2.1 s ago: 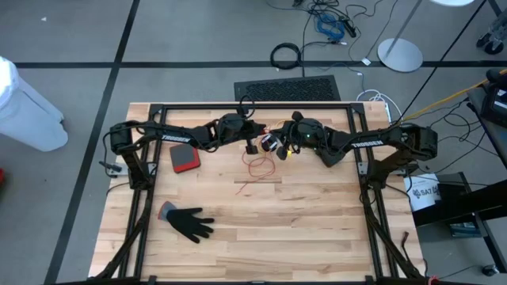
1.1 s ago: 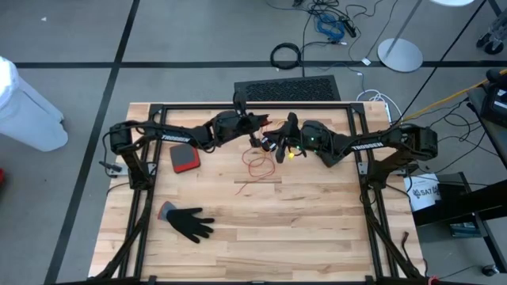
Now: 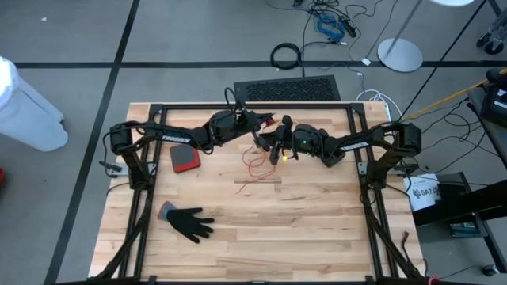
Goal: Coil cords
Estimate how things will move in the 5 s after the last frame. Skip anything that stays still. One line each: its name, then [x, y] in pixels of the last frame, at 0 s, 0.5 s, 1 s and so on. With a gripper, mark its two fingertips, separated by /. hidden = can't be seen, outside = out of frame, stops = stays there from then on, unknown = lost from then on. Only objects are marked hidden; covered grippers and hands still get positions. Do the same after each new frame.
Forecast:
robot's left gripper: [271, 113]/[271, 113] [271, 114]/[271, 114] [260, 101]/[260, 101] [258, 105]/[258, 105] [256, 104]/[256, 104] [256, 105]/[256, 105] [257, 107]/[257, 107] [259, 111]/[259, 111] stops
robot's right gripper: [259, 136]/[259, 136] [263, 134]/[263, 134] [265, 137]/[265, 137] [264, 141]/[264, 140] [265, 143]/[265, 142] [266, 140]/[266, 140] [266, 140]/[266, 140] [263, 143]/[264, 142] stops

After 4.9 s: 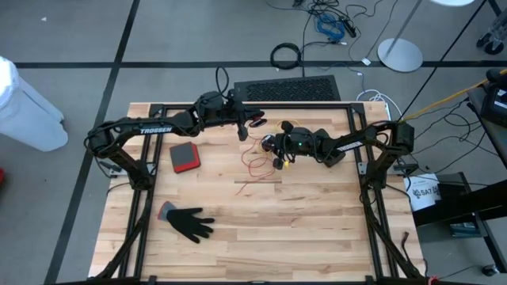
robot's left gripper: [259, 111]/[259, 111] [259, 111]/[259, 111] [260, 120]/[260, 120] [253, 123]/[253, 123] [253, 126]/[253, 126] [260, 119]/[260, 119] [266, 108]/[266, 108] [270, 110]/[270, 110] [266, 121]/[266, 121] [261, 121]/[261, 121] [260, 120]/[260, 120]
robot's right gripper: [262, 144]/[263, 142] [264, 140]/[265, 140] [274, 128]/[274, 128] [273, 128]/[273, 128] [269, 128]/[269, 128] [261, 130]/[261, 130] [260, 131]/[260, 131] [263, 130]/[263, 130] [267, 128]/[267, 128] stops

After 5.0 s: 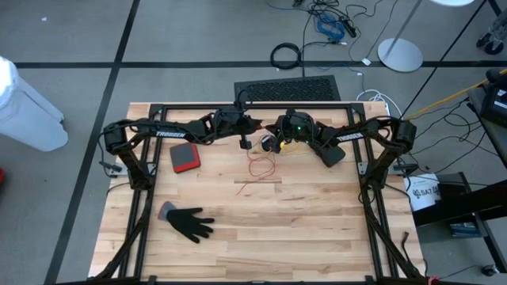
robot's left gripper: [260, 120]/[260, 120] [260, 120]/[260, 120] [261, 118]/[261, 118] [260, 117]/[260, 117] [262, 114]/[262, 114] [263, 117]/[263, 117] [265, 116]/[265, 116] [259, 119]/[259, 119] [249, 119]/[249, 119] [254, 114]/[254, 114] [262, 116]/[262, 116]
robot's right gripper: [266, 126]/[266, 126] [268, 131]/[268, 130] [265, 137]/[267, 134] [264, 137]/[265, 134] [265, 133]/[266, 130] [268, 127]/[270, 124] [270, 121]/[271, 121] [270, 121]/[270, 121] [268, 121]/[268, 121] [259, 130]/[259, 130] [257, 131]/[257, 131]

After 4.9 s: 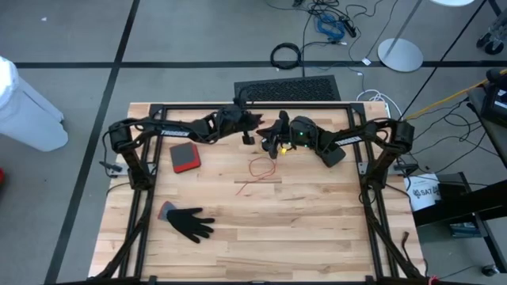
robot's left gripper: [260, 115]/[260, 115] [267, 112]/[267, 112] [269, 111]/[269, 111] [271, 108]/[271, 108] [270, 106]/[270, 106] [265, 109]/[265, 109] [256, 120]/[256, 120] [248, 121]/[248, 121] [254, 116]/[254, 116] [262, 105]/[262, 105] [266, 107]/[266, 107]

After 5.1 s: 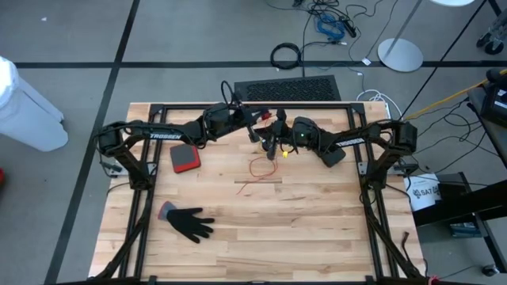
robot's left gripper: [267, 108]/[267, 108] [267, 105]/[267, 105] [264, 102]/[264, 102] stops
robot's right gripper: [253, 130]/[253, 130] [252, 125]/[252, 125] [255, 128]/[255, 128] [261, 132]/[262, 129] [268, 133]/[270, 130] [270, 139]/[272, 136] [267, 152]/[267, 149] [268, 147]/[268, 144] [270, 145]/[270, 145] [273, 144]/[273, 144] [279, 147]/[279, 146]

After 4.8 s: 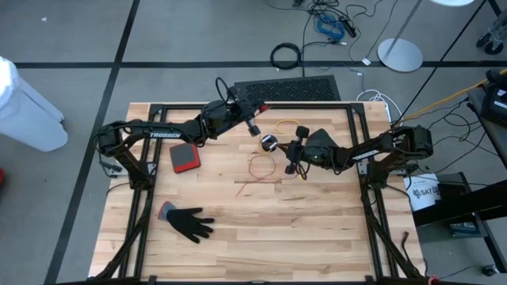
robot's left gripper: [263, 100]/[263, 100] [263, 100]/[263, 100] [264, 102]/[264, 102] [265, 103]/[265, 103] [265, 103]/[265, 103] [265, 104]/[265, 104] [265, 104]/[265, 104] [264, 110]/[264, 110] [258, 118]/[258, 118] [253, 114]/[253, 114] [256, 118]/[256, 118]
robot's right gripper: [277, 144]/[277, 144] [274, 152]/[276, 144] [268, 145]/[272, 134] [259, 142]/[261, 133] [256, 146]/[258, 139] [254, 143]/[255, 137] [256, 140]/[257, 139] [263, 128]/[263, 128] [265, 122]/[265, 122] [262, 128]/[262, 128] [258, 138]/[258, 138]

